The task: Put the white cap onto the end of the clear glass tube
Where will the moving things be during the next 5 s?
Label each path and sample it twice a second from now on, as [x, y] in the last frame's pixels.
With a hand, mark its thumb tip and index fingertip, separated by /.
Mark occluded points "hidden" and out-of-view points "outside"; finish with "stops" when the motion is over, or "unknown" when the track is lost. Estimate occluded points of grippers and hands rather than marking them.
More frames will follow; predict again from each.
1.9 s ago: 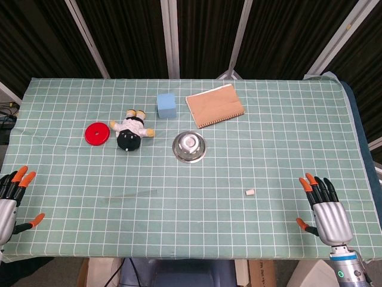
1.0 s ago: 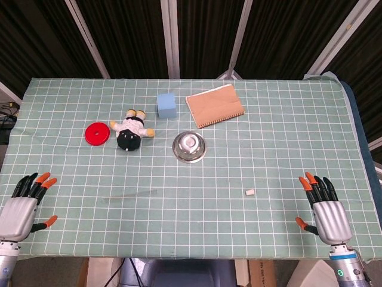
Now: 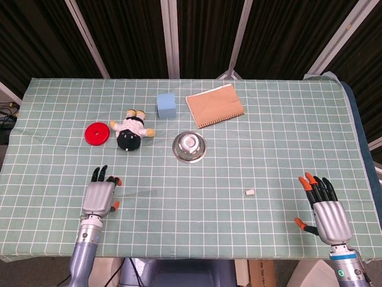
clear glass tube: [131, 195] [131, 195] [131, 195] [133, 192] [132, 188] [132, 179] [132, 172] [135, 168] [137, 168] [138, 166] [137, 164]
left robot hand: [118, 202]/[120, 184] [123, 203]/[125, 190] [124, 202]/[125, 192] [126, 198]/[127, 189] [127, 192]/[129, 183] [122, 185]/[124, 176] [124, 176]/[126, 168] [127, 173]/[129, 164] [130, 172]/[131, 164] [130, 170]/[132, 162] [129, 168]/[131, 160]
right robot hand: [295, 218]/[300, 177] [295, 218]/[299, 177] [295, 218]/[299, 177] [295, 218]/[300, 177] [295, 219]/[300, 177] [296, 220]/[301, 179] [281, 212]/[279, 180] [258, 203]/[256, 184] [256, 196]/[254, 184] [252, 196]/[251, 185] [251, 196]/[250, 187]

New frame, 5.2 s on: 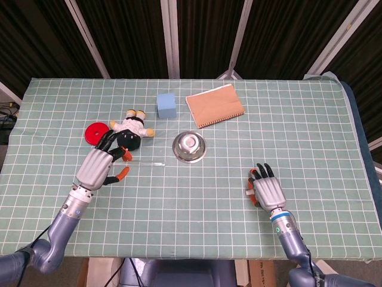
clear glass tube: [137, 163] [135, 163] [137, 164] [156, 161] [164, 155] [169, 158] stops
white cap: [250, 192] [250, 191] [248, 185] [243, 156] [229, 142] [218, 142] [215, 142] hidden hidden hidden hidden
left robot hand: [128, 167]/[130, 160] [126, 168]/[128, 160] [130, 169]/[132, 161] [150, 166]/[151, 158] [158, 161]/[158, 153] [164, 164]/[164, 156] stops
right robot hand: [251, 196]/[249, 188] [251, 195]/[249, 187] [249, 188]/[248, 180] [244, 160]/[242, 151] [230, 146]/[228, 136] [220, 145]/[216, 135] [216, 146]/[212, 134] [208, 147]/[203, 136] [203, 149]/[198, 138] stops

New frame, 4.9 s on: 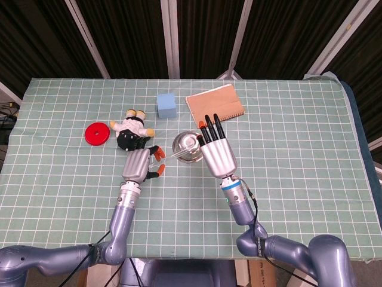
clear glass tube: [169, 158] [171, 159] [173, 160] [175, 160] [176, 159] [175, 161] [169, 168] [159, 177] [151, 178] [146, 180] [145, 182]
white cap: hidden hidden hidden hidden hidden [201, 152] [196, 163] [187, 177] [178, 181] [173, 185] [173, 185]
left robot hand: [164, 164]/[164, 157] [165, 166]/[165, 158] [167, 166]/[167, 158] [168, 166]/[169, 158] [169, 165]/[169, 158] [168, 167]/[169, 159] [162, 173]/[163, 165] [151, 181]/[154, 174] [143, 182]/[147, 175] [134, 182]/[138, 172] [116, 186]/[119, 155]
right robot hand: [202, 149]/[198, 138] [202, 149]/[198, 139] [201, 150]/[197, 140] [200, 151]/[196, 141] [200, 152]/[194, 137] [210, 152]/[200, 126] [225, 153]/[215, 124] [233, 150]/[224, 121] [234, 152]/[226, 124] [242, 160]/[235, 130] [268, 178]/[266, 145]

